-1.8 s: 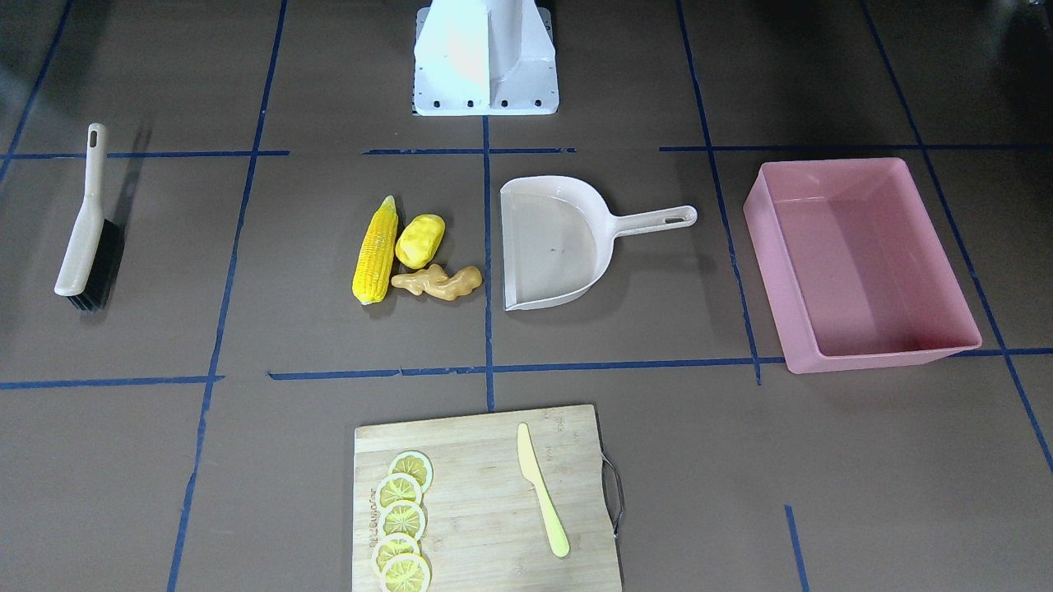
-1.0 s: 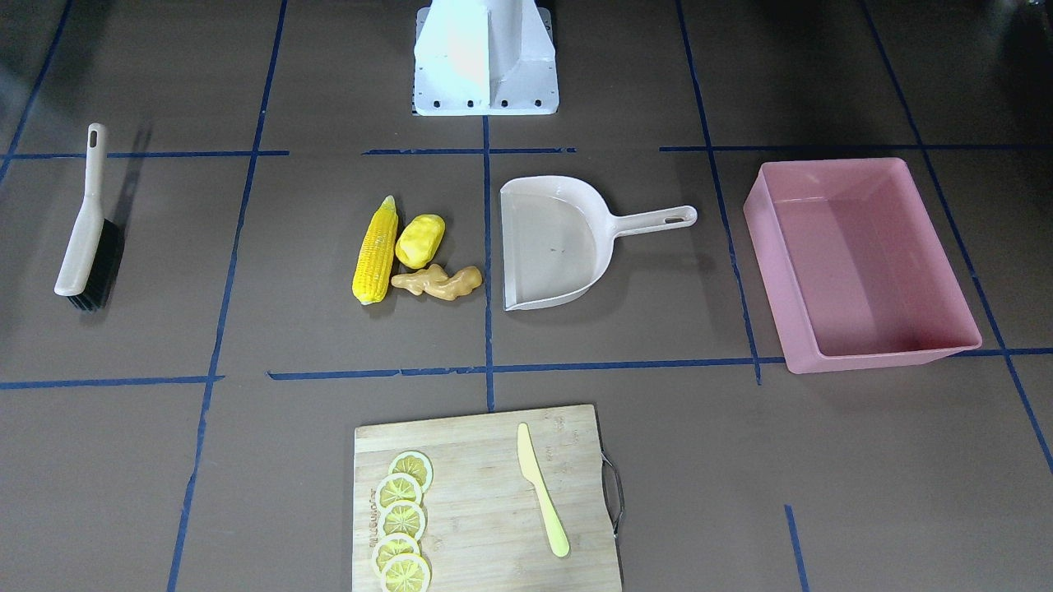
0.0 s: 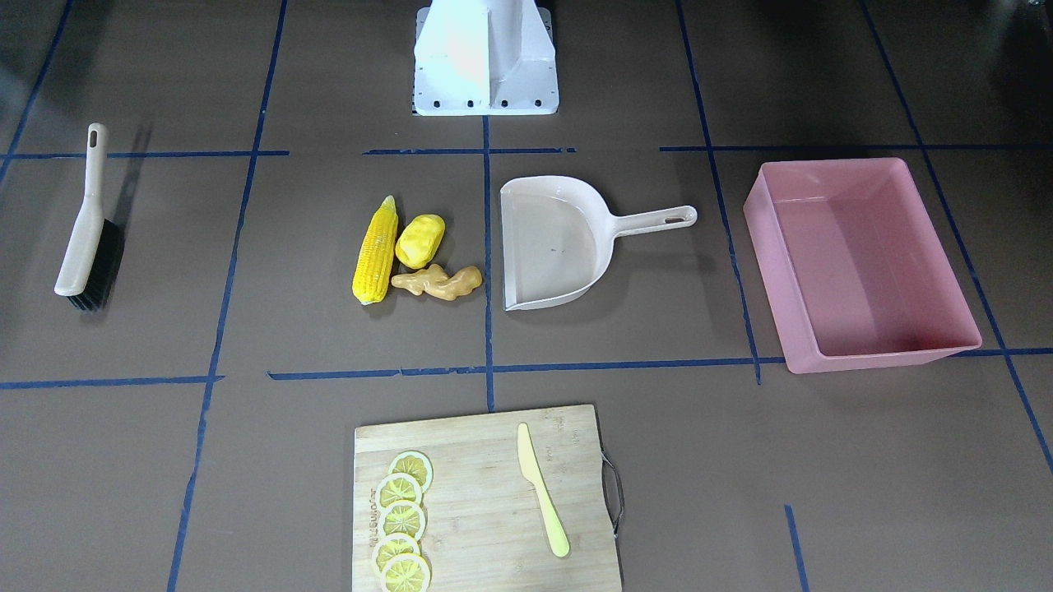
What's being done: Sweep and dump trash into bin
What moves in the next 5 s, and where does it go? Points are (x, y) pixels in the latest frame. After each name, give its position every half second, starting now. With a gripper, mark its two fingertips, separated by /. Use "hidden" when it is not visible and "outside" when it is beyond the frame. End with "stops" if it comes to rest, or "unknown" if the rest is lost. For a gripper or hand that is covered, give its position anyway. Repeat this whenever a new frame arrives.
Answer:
robot's left gripper: outside outside/(1008, 237) (1041, 263)/(971, 236) (992, 243)/(925, 208) (953, 219)/(885, 176) (820, 190)/(763, 144) (721, 189)/(682, 141) (691, 208)/(666, 157) (677, 210)/(655, 159) stops
robot's right gripper: outside outside outside outside outside outside outside outside outside (46, 178)/outside (94, 184)/(35, 179)

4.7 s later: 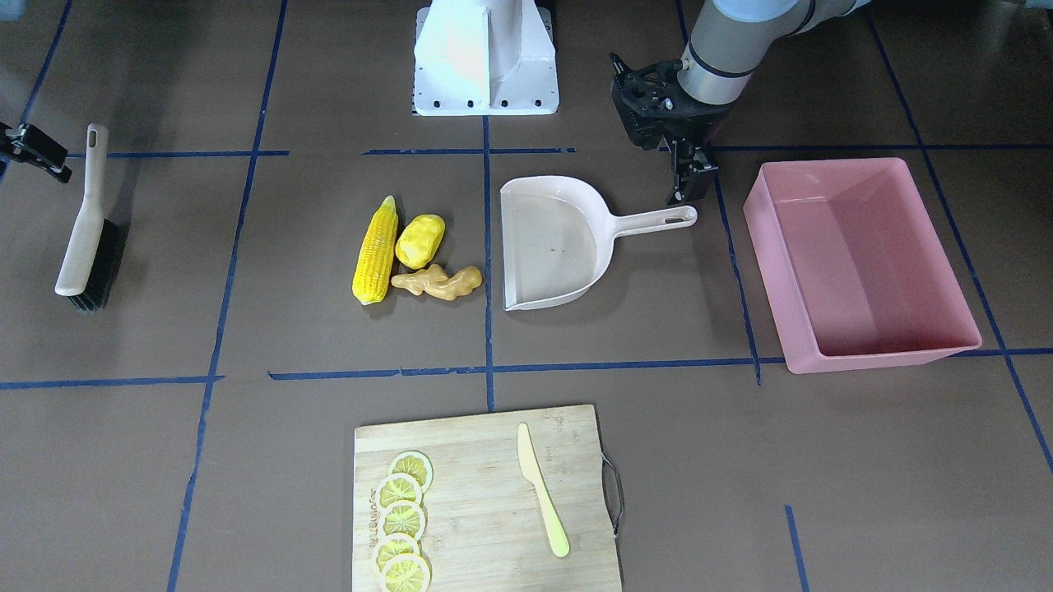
white brush with black bristles: (89, 235) (89, 235) (89, 235) (89, 234) (89, 230) (89, 225) (108, 230) (127, 236) (144, 240) stops
robot's left gripper: (670, 206)/(649, 155) (670, 206)/(649, 155) (668, 207)/(647, 156) (667, 207)/(646, 156) (667, 207)/(646, 156) (665, 209)/(645, 158) (648, 208)/(632, 158) (640, 227)/(632, 177) (653, 245)/(644, 196) (656, 252)/(647, 204) (652, 253)/(644, 205)
robot's right gripper: (70, 179)/(10, 173) (110, 187)/(51, 183) (131, 185)/(73, 183) (129, 185)/(80, 184) (116, 185)/(99, 184) (122, 174)/(106, 174) (141, 177)/(125, 178) (163, 183)/(148, 184) (180, 187)/(163, 188) stops

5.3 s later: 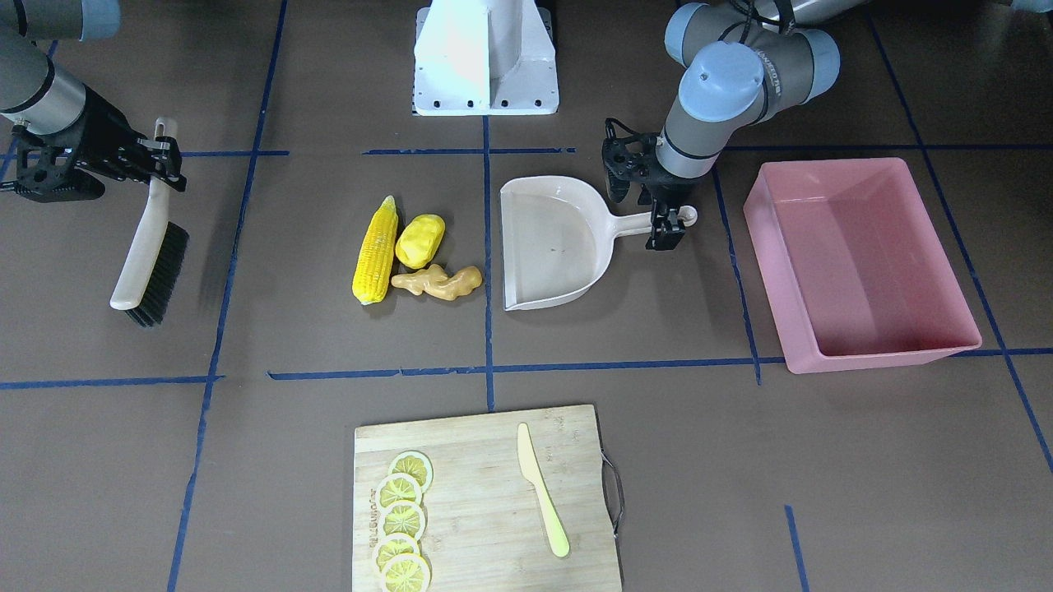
white brush with black bristles: (151, 242) (156, 240) (161, 238) (195, 231) (229, 223) (271, 219) (313, 217) (339, 229) (337, 230) (364, 231) (393, 231)
yellow corn cob: (375, 253) (375, 253) (375, 253) (375, 253) (375, 253) (375, 253) (375, 253) (377, 253) (377, 253) (400, 253) (426, 252)
yellow potato: (420, 240) (420, 240) (420, 240) (420, 240) (420, 240) (420, 240) (420, 240) (420, 240) (420, 240) (439, 236) (460, 231)
tan ginger root: (438, 283) (438, 283) (438, 283) (438, 283) (438, 283) (438, 283) (438, 283) (441, 281) (441, 281) (456, 282) (474, 282)
robot's left gripper: (652, 252)/(644, 209) (654, 243)/(650, 223) (652, 240)/(649, 223) (659, 243)/(655, 226) (654, 248)/(650, 231) (650, 248)/(646, 231) (646, 247)/(642, 230) stops
robot's right gripper: (187, 187)/(171, 188) (186, 187)/(170, 188) (194, 184)/(178, 185) (222, 173)/(207, 174) (247, 170)/(232, 171) (285, 166)/(270, 168) (324, 162)/(308, 163) (348, 175)/(332, 177) (344, 178)/(329, 179) (364, 174)/(349, 175) (392, 178)/(377, 179)

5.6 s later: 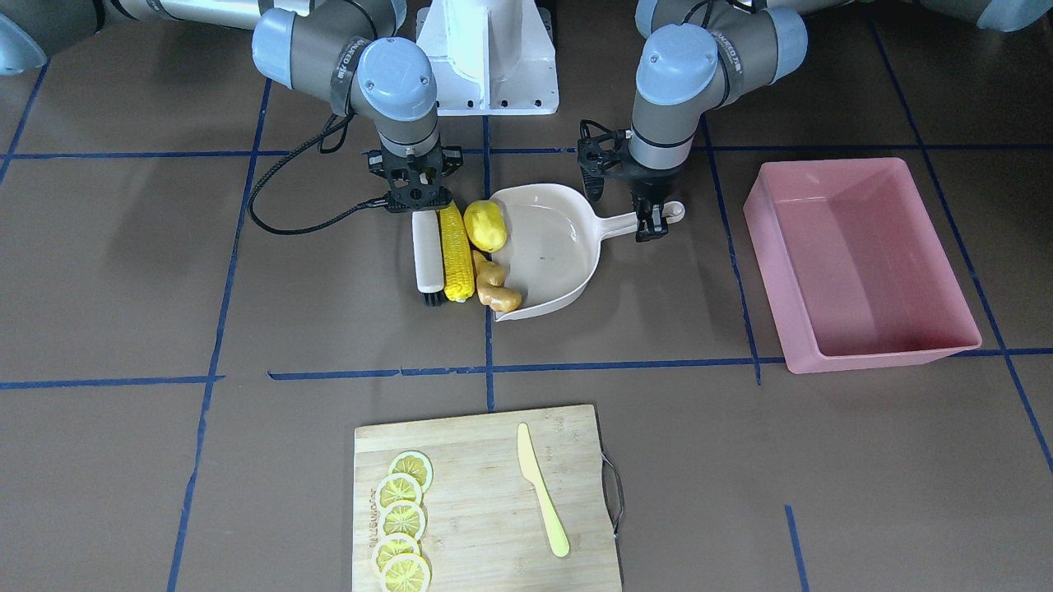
white brush with black bristles: (428, 232) (458, 228) (478, 226) (491, 224) (486, 222) (481, 220) (463, 218) (427, 217) (406, 222) (390, 229) (386, 230)
white dustpan: (555, 247) (555, 247) (553, 247) (551, 247) (550, 247) (549, 248) (547, 245) (544, 236) (536, 227) (528, 217) (549, 196)
yellow corn cob: (456, 252) (486, 242) (508, 238) (524, 237) (520, 236) (515, 236) (510, 232) (505, 223) (498, 214) (491, 204) (512, 183)
yellow potato: (485, 225) (512, 216) (531, 210) (544, 207) (543, 208) (542, 208) (541, 206) (539, 199) (532, 190) (524, 180) (545, 157)
tan ginger root: (494, 283) (524, 272) (544, 262) (557, 251) (555, 251) (551, 252) (549, 250) (547, 244) (541, 236) (536, 227) (557, 204)
robot's left gripper: (642, 244)/(639, 228) (641, 244)/(638, 227) (641, 244)/(638, 227) (639, 245)/(636, 228) (636, 248)/(633, 231) (634, 251)/(632, 235) (632, 255)/(630, 239) (630, 249)/(628, 232) (623, 240)/(621, 223) (615, 236)/(613, 218) (624, 235)/(621, 218)
robot's right gripper: (430, 181)/(415, 182) (461, 177)/(446, 179) (483, 174)/(469, 176) (491, 172)/(476, 174) (489, 173)/(474, 175) (481, 169)/(466, 171) (479, 167)/(463, 169) (446, 161)/(429, 163) (415, 166)/(398, 168) (407, 170)/(389, 172) (402, 171)/(384, 173)

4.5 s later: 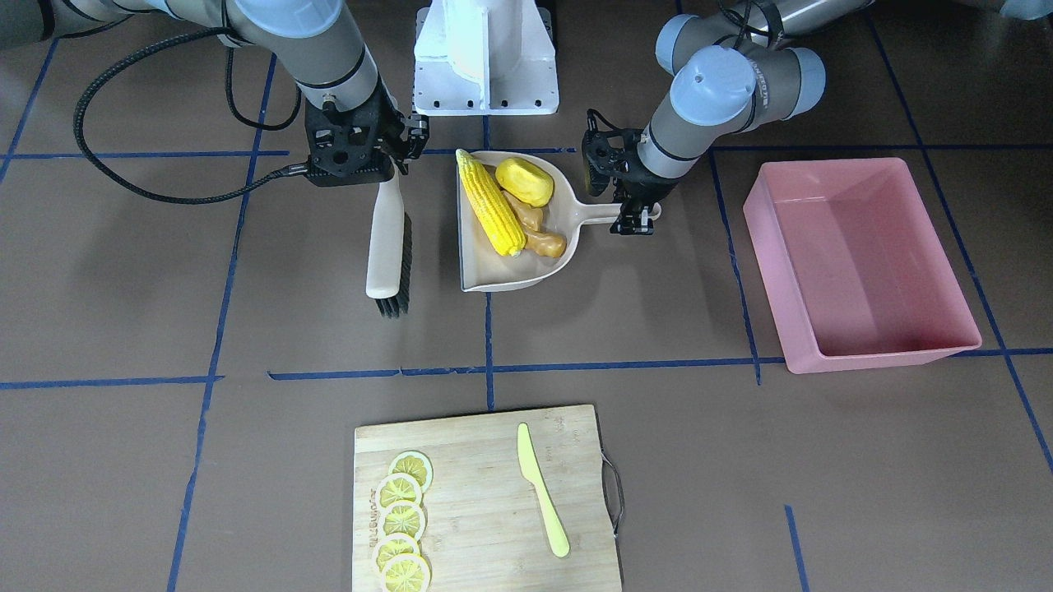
white brush with black bristles: (390, 229) (386, 230) (382, 231) (376, 232) (365, 232) (352, 231) (335, 228) (318, 225) (241, 227) (163, 228) (104, 228)
white dustpan: (526, 219) (548, 197) (569, 176) (598, 155) (659, 133) (727, 121) (801, 115) (874, 111) (922, 141) (970, 171) (1001, 199)
yellow corn cob: (490, 206) (510, 184) (530, 163) (559, 142) (619, 119) (686, 105) (760, 100) (833, 94) (880, 128) (927, 162) (959, 195)
yellow potato: (523, 181) (544, 158) (564, 135) (593, 112) (651, 87) (715, 73) (784, 67) (853, 61) (898, 91) (943, 122) (975, 149)
tan ginger root: (535, 229) (556, 206) (577, 183) (607, 160) (671, 141) (741, 129) (818, 125) (894, 120) (941, 145) (987, 170) (1014, 193)
robot's left gripper: (615, 235)/(613, 218) (624, 236)/(620, 218) (652, 192)/(647, 174) (695, 157)/(690, 140) (755, 138)/(748, 120) (845, 120)/(837, 101) (924, 107)/(913, 88) (986, 103)/(971, 85) outside/(1038, 105) outside outside
robot's right gripper: (407, 170)/(390, 172) (403, 171)/(385, 172) (399, 173)/(382, 174) (397, 174)/(379, 175) (385, 174)/(367, 175) (383, 174)/(365, 175) (372, 171)/(353, 172) (343, 163)/(323, 164) (286, 158)/(266, 160) (197, 163)/(176, 165) (140, 161)/(119, 163)

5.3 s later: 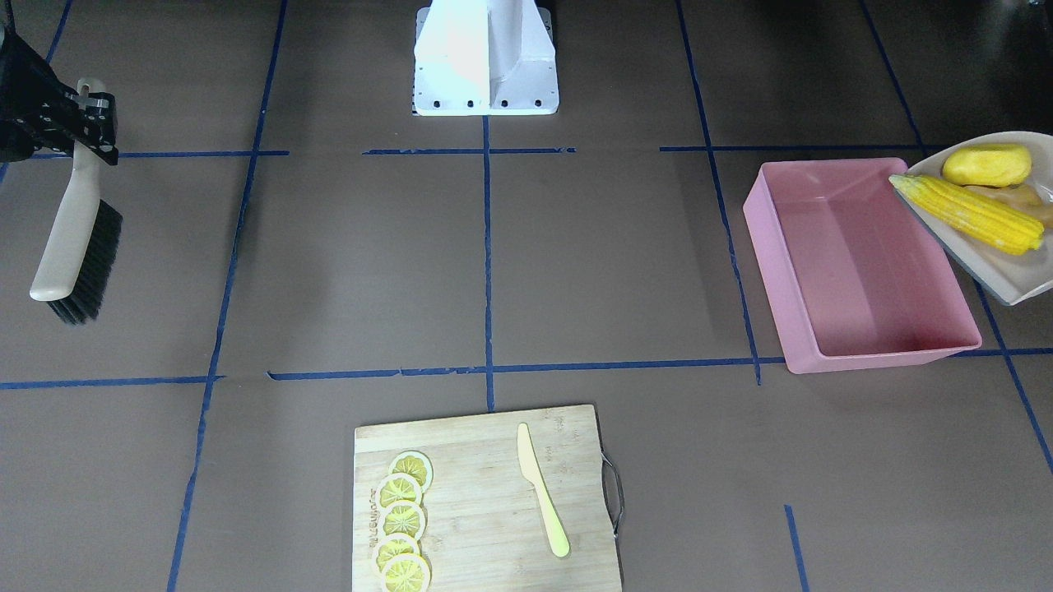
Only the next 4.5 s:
white brush with black bristles: (77, 227) (58, 225) (46, 221) (37, 216) (34, 215) (34, 227) (33, 240) (57, 246) (99, 247) (104, 250)
white dustpan: (1010, 215) (1007, 226) (1016, 217) (1023, 206) (1020, 196) (1020, 194) (1020, 193) (986, 181) (927, 160) (892, 150)
yellow corn cob: (969, 214) (872, 293) (835, 303) (812, 305) stops
yellow potato: (987, 164) (956, 184) (955, 181) (931, 183) (814, 216) (812, 219) stops
tan ginger root: (1018, 206) (965, 228) (889, 248) (823, 266) (811, 273) stops
robot's left gripper: outside outside outside outside outside outside outside outside outside (1029, 121)/(1015, 103)
robot's right gripper: (118, 161)/(97, 162) (97, 160)/(75, 162) (84, 158)/(63, 159) (74, 153)/(53, 154) (70, 152)/(49, 152) (56, 150)/(35, 150) (53, 172)/(33, 172) (109, 196)/(92, 196) (134, 195)/(118, 195) (134, 197)/(118, 197)

